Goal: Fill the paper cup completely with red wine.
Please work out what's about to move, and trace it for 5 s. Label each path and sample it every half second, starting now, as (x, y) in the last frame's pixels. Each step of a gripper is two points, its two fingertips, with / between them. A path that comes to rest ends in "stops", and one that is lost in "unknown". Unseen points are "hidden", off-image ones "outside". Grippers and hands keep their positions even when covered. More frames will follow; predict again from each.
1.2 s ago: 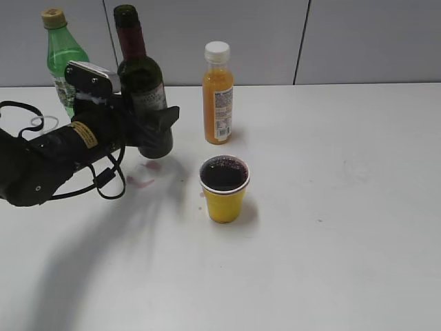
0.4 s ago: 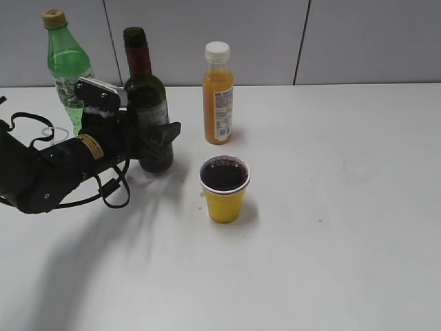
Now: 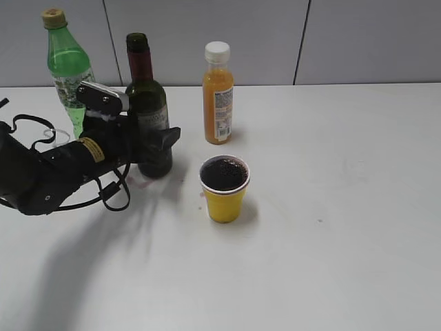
robot's left gripper: (146, 117)/(172, 129) (146, 117)/(173, 130) (142, 87)/(172, 101) (123, 30)/(158, 46) outside outside outside outside stops

